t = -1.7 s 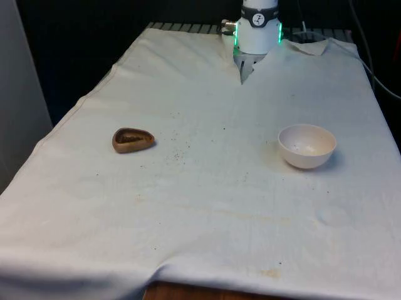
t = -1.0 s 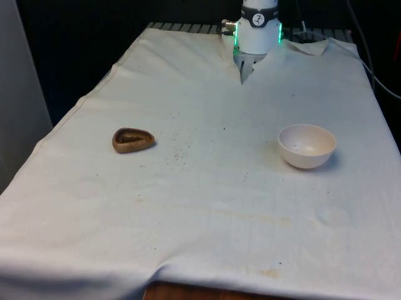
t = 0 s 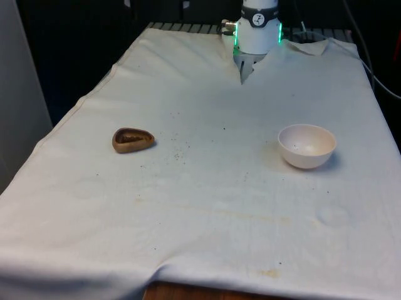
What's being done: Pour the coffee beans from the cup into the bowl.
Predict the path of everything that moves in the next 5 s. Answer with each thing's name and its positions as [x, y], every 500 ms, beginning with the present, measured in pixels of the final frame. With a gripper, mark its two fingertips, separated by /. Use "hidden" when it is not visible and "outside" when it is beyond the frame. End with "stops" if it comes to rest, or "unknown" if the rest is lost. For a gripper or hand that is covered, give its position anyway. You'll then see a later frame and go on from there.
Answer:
black robot gripper: [134, 20]/[181, 21] [114, 38]/[160, 41] [94, 56]/[138, 60] [75, 74]/[117, 80] [78, 92]/[120, 96] [80, 109]/[122, 111] [76, 121]/[117, 123] [80, 128]/[120, 127] [81, 135]/[120, 133] [84, 138]/[122, 135] [80, 140]/[118, 137]

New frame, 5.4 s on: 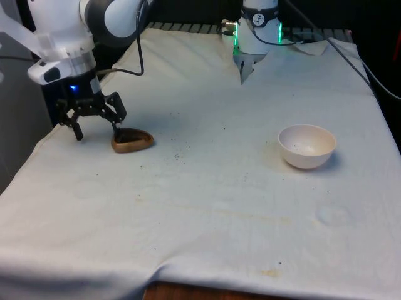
brown wooden cup: [132, 141] [132, 141] [132, 141] [132, 141] [132, 141] [132, 141] [132, 141] [126, 141] [127, 141] [135, 132] [141, 120]
coffee beans: [130, 139] [130, 139] [130, 139] [130, 139] [130, 139] [130, 139] [130, 139] [125, 139] [126, 139] [133, 130] [140, 119]
black robot gripper: [80, 140]/[118, 137] [83, 142]/[121, 139] [85, 141]/[122, 139] [89, 140]/[126, 137] [88, 140]/[125, 137] [88, 141]/[125, 139] [95, 145]/[122, 142] [105, 144]/[113, 142] [106, 145]/[114, 143] [113, 135]/[121, 133] [119, 124]/[127, 122]

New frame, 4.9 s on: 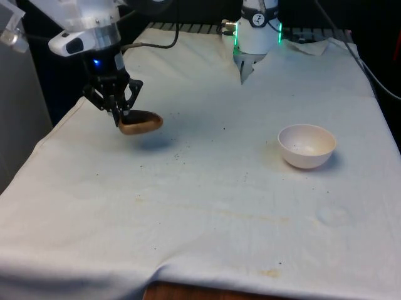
brown wooden cup: [140, 122] [147, 111] [155, 100] [165, 91] [175, 89] [186, 87] [198, 87] [214, 89] [227, 90] [239, 91] [248, 93]
coffee beans: [138, 121] [146, 109] hidden hidden hidden hidden hidden hidden hidden hidden hidden
black robot gripper: [118, 126]/[126, 124] [124, 114]/[133, 112] [131, 104]/[140, 102] [141, 95]/[151, 93] [151, 92]/[161, 91] [161, 90]/[171, 89] [174, 90]/[184, 89] [189, 92]/[199, 92] [202, 93]/[213, 92] [214, 93]/[224, 93] [223, 93]/[233, 94]

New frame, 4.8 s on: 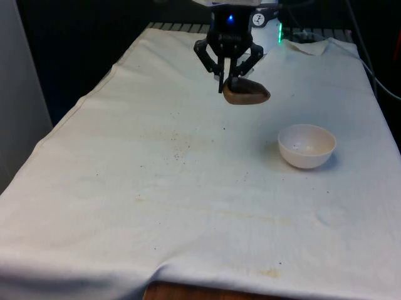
brown wooden cup: [246, 92] [252, 94] [259, 97] [265, 99] [275, 100] [283, 102] [285, 106] [285, 106] [286, 103] [294, 101] [300, 99]
coffee beans: hidden hidden hidden hidden hidden hidden hidden hidden [301, 122] [307, 153] [307, 153]
black robot gripper: [220, 93]/[231, 93] [227, 93]/[238, 94] [235, 94]/[245, 96] [242, 94]/[252, 97] [253, 92]/[262, 96] [262, 91]/[270, 96] [266, 93]/[273, 98] [268, 91]/[275, 97] [271, 86]/[277, 92] [281, 81]/[286, 88] [288, 78]/[293, 86]

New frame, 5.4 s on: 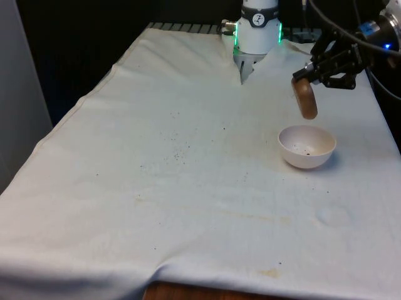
brown wooden cup: [305, 98] [304, 97] [305, 95] [306, 92] [311, 88] [314, 83] [317, 78] [318, 74] [312, 74] [299, 74] [283, 70]
black robot gripper: [293, 77]/[298, 84] [293, 74]/[298, 82] [294, 71]/[299, 79] [297, 68]/[301, 76] [302, 63]/[306, 70] [308, 58]/[310, 64] [312, 53]/[313, 59] [315, 49]/[316, 55] [308, 48]/[309, 55] [295, 48]/[297, 54] [280, 43]/[281, 51]

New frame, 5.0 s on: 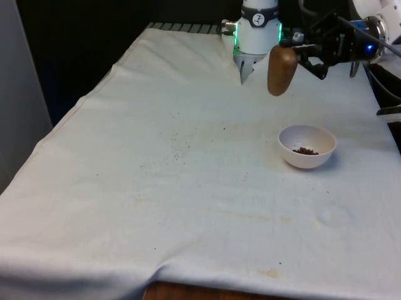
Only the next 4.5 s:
brown wooden cup: [282, 69] [268, 56] [252, 43] [236, 31] [230, 29] [228, 37] [226, 45] [224, 53] [222, 58] [220, 63]
black robot gripper: [279, 43]/[280, 51] [264, 28]/[266, 36] [249, 15]/[250, 24] [233, 3]/[234, 12] [227, 1]/[227, 10] [223, 11]/[225, 19] [220, 20]/[222, 28] [216, 29]/[219, 37] [212, 36]/[216, 44] [209, 43]/[213, 50]

